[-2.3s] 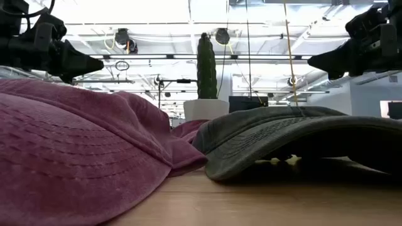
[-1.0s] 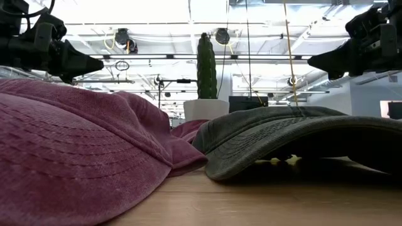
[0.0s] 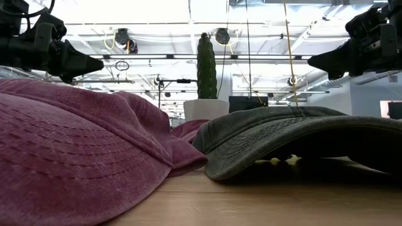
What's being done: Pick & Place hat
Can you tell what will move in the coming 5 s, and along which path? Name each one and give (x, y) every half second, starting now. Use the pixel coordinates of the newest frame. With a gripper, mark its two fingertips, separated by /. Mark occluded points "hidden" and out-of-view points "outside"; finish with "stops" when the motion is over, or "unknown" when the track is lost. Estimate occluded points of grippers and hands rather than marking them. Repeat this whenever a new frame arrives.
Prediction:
robot's left gripper: (106, 66)/(106, 64) (106, 66)/(106, 64) (106, 66)/(106, 64) (106, 65)/(106, 65) (106, 66)/(106, 64) (107, 59)/(106, 57) (105, 30)/(104, 28) (127, 32)/(126, 30) (150, 37)/(149, 34) (151, 34)/(150, 32) (151, 31)/(151, 29)
robot's right gripper: (311, 75)/(311, 75) (311, 75)/(311, 75) (311, 75)/(311, 75) (310, 75)/(310, 75) (310, 75)/(310, 75) (309, 64)/(309, 64) (306, 61)/(306, 61) (298, 58)/(297, 62) (295, 68)/(294, 71) stops

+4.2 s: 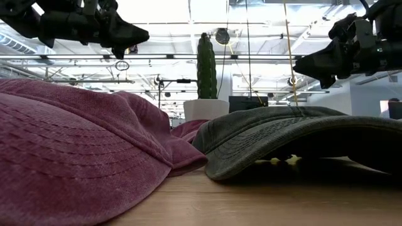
black baseball cap: hidden hidden hidden hidden hidden hidden hidden hidden hidden (353, 121) (326, 98)
robot's left gripper: (151, 35)/(151, 33) (151, 31)/(151, 29) (151, 36)/(150, 34) (150, 34)/(149, 32) (154, 13)/(153, 12) stops
robot's right gripper: (297, 67)/(295, 71) (297, 66)/(295, 69) (307, 72)/(306, 75) (325, 92)/(323, 94) (328, 97)/(325, 98) (354, 104)/(347, 104) (357, 120)/(350, 119) (357, 123)/(350, 122) (354, 123)/(354, 123) (352, 97)/(352, 97) (315, 83)/(315, 83)

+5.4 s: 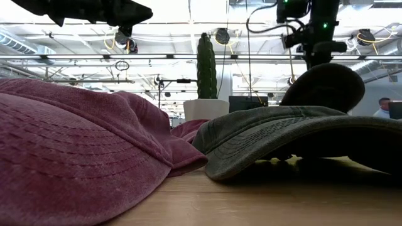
black baseball cap: (323, 94) (307, 103) (302, 117) hidden hidden hidden hidden hidden hidden hidden hidden
robot's right gripper: (314, 80)/(314, 80) (301, 77)/(301, 77) (301, 96)/(301, 96) (300, 107)/(300, 107) (303, 114)/(302, 112) (299, 105)/(298, 103) (309, 95)/(307, 96) (317, 124)/(316, 123) (309, 130)/(308, 129) (305, 129)/(305, 128) (295, 109)/(295, 109)

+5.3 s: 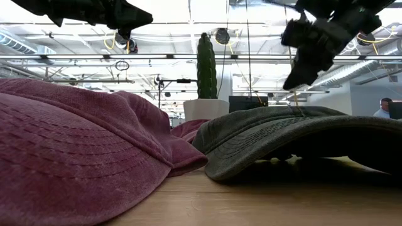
dark gray baseball cap: (303, 143) (303, 143) (303, 143) (303, 143) (303, 143) (304, 141) (311, 107) (302, 77) (295, 76) (296, 89) (299, 98)
robot's right gripper: (286, 86)/(286, 88) (282, 57)/(277, 66) (290, 71)/(281, 84) (291, 82)/(282, 94) (297, 115)/(287, 123) (300, 127)/(298, 128) (311, 78)/(310, 79) (308, 52)/(308, 52) (302, 71)/(301, 71) (300, 70)/(300, 70) (303, 84)/(303, 84)

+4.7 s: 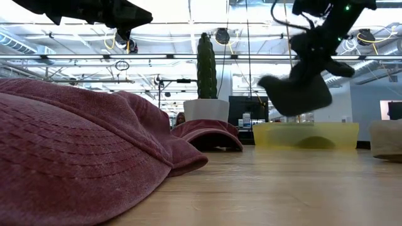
dark gray baseball cap: (297, 95) (300, 100) (301, 103) (301, 108) (299, 114) (299, 123) (298, 125) (297, 122) (297, 123) (296, 124) (293, 126)
robot's right gripper: (302, 80)/(302, 80) (304, 85)/(304, 85) (305, 93)/(305, 93) (306, 92)/(306, 92) (303, 99)/(303, 98) (304, 109)/(304, 109) (299, 105)/(298, 104) (294, 100)/(293, 95) (301, 90)/(303, 89) (317, 119)/(317, 119) (318, 129)/(318, 129)

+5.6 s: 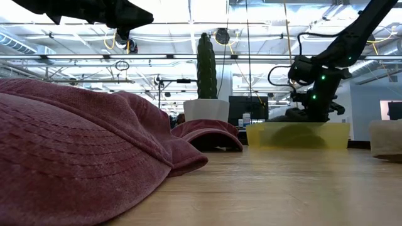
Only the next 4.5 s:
robot's left gripper: (155, 19)/(155, 17) (155, 19)/(155, 17) (155, 22)/(154, 20) (151, 34)/(151, 32) (153, 30)/(153, 28) (152, 36)/(151, 34) (166, 53)/(166, 48) (190, 73)/(194, 68) (209, 96)/(213, 93) (208, 113)/(210, 113)
robot's right gripper: (309, 129)/(309, 129) (310, 108)/(310, 108) (285, 103)/(285, 103) (271, 101)/(271, 101) (272, 86)/(272, 86) (261, 72)/(261, 72) (259, 66)/(259, 66) (256, 56)/(256, 56) (259, 54)/(259, 55) (262, 62)/(262, 62)

